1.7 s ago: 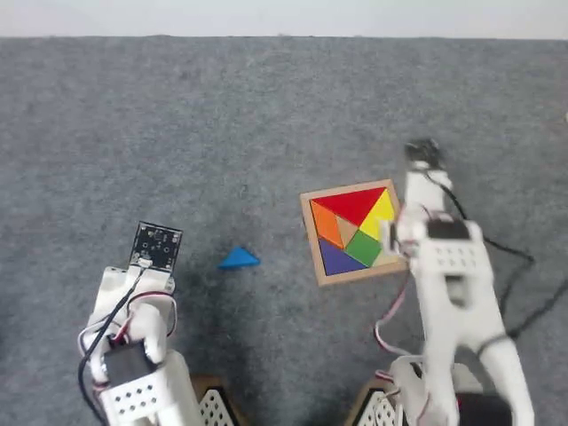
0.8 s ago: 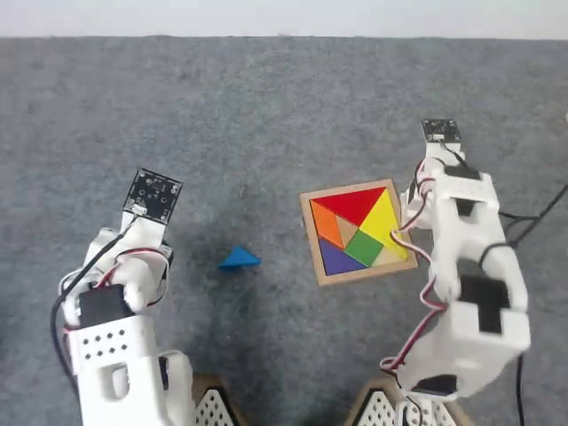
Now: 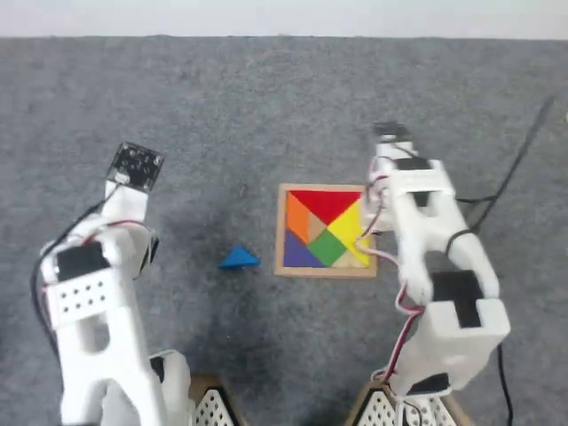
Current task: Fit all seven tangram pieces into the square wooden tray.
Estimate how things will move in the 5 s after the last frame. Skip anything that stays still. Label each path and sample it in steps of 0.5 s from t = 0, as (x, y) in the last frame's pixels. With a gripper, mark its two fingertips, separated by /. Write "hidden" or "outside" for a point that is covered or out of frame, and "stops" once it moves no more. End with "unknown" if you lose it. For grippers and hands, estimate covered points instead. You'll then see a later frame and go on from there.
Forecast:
small blue triangle piece: (240, 258) (240, 258) (240, 258) (240, 258) (242, 258) (245, 258) (249, 254) (250, 252) stops
left gripper: (153, 245)/(140, 238) (179, 242)/(169, 228) (219, 253)/(210, 233) (238, 268)/(228, 244) (244, 268)/(235, 247) (248, 265)/(240, 248) (251, 260)/(245, 245) (251, 250)/(245, 238) (251, 252)/(243, 234) (253, 260)/(245, 238) (254, 255)/(248, 239)
right gripper: (375, 197)/(383, 195) (380, 190)/(389, 189) (445, 244)/(455, 245) (463, 267)/(473, 270) (463, 271)/(473, 273) (463, 272)/(473, 274) (459, 272)/(469, 275) stops

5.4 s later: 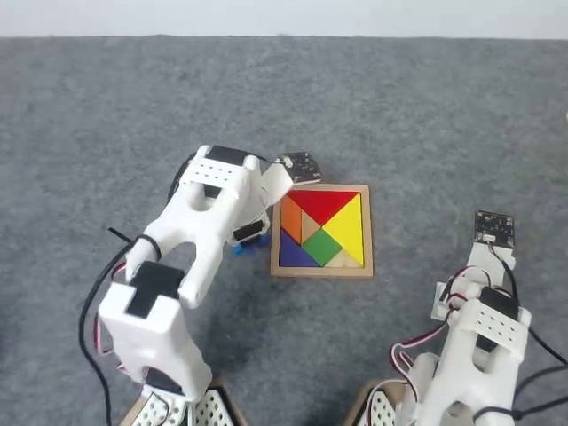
small blue triangle piece: (250, 244) (246, 239) hidden hidden hidden hidden hidden (343, 259) stops
left gripper: (253, 247)/(248, 235) (248, 243)/(242, 231) (284, 253)/(280, 240) (319, 264)/(317, 250) (345, 273)/(343, 259) (343, 268)/(341, 253) (343, 267)/(341, 250) (338, 255)/(334, 238) (334, 236)/(326, 221) (287, 215)/(275, 207) (220, 201)/(208, 203)
right gripper: (458, 272)/(468, 275) (459, 272)/(469, 275) (459, 272)/(469, 275) (461, 273)/(471, 276) (467, 275)/(477, 278) (467, 275)/(477, 278) (467, 275)/(477, 278) (467, 275)/(477, 278) (467, 275)/(477, 278) (457, 271)/(467, 273) (442, 267)/(451, 268)

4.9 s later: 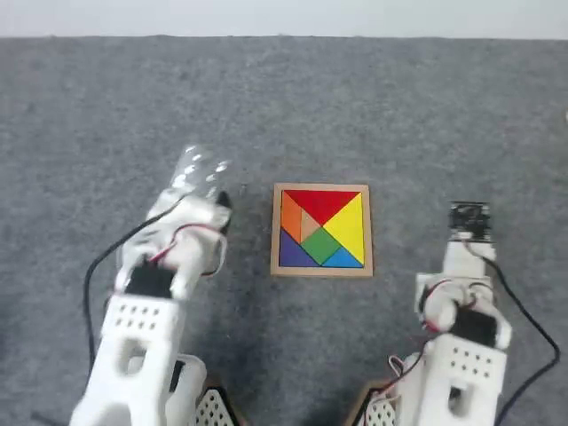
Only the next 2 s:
left gripper: (224, 195)/(211, 197) (205, 225)/(193, 226) (186, 255)/(174, 256) (187, 264)/(176, 264) (188, 272)/(177, 272)
right gripper: (444, 266)/(453, 267) (434, 270)/(443, 270) (423, 274)/(433, 273) stops

